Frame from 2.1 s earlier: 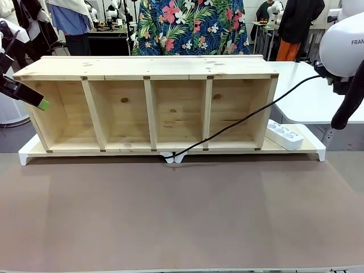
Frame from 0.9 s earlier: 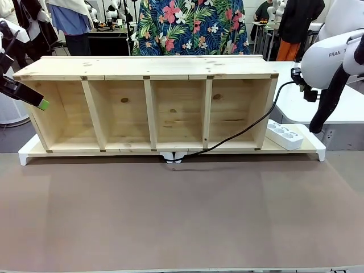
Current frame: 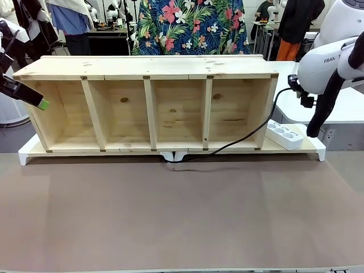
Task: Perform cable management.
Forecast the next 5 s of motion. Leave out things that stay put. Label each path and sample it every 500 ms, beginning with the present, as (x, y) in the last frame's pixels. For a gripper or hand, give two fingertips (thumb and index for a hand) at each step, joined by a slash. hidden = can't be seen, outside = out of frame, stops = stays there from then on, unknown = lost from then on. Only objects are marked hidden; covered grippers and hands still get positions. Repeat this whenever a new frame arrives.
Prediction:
black power cable with plug: (253, 133) (253, 133) (253, 133) (253, 132) (253, 131) (253, 130) (253, 129) (251, 138) (251, 138) (250, 140) (252, 150)
human hand: outside outside (295, 78)/(287, 91) (296, 81)/(289, 92) (297, 85)/(292, 94) (298, 90)/(295, 96) (300, 91)/(297, 97) (300, 97)/(297, 104) (303, 97)/(300, 105) (309, 92)/(303, 97) (303, 91)/(298, 96)
robot's right gripper: (303, 97)/(299, 97) (303, 97)/(299, 97) (303, 97)/(299, 97) (303, 97)/(299, 97) (303, 98)/(299, 98) (308, 99)/(297, 98) (317, 98)/(292, 97) stops

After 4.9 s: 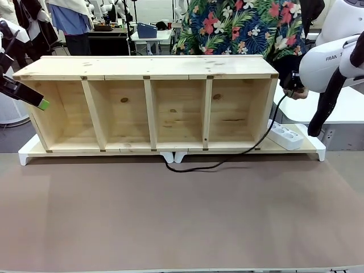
black power cable with plug: (251, 149) (255, 155) (255, 156) (250, 160) (262, 163) (268, 169) (267, 179) (266, 182) (267, 183) (265, 190) (265, 190)
human hand: (307, 91)/(302, 97) (288, 89)/(282, 93) (288, 92)/(282, 93) (286, 86)/(280, 93) (284, 92)/(288, 99) (281, 101)/(290, 108) (277, 115)/(284, 123) (275, 119)/(282, 126) (275, 120)/(285, 126) (272, 120)/(284, 128) (271, 112)/(279, 121)

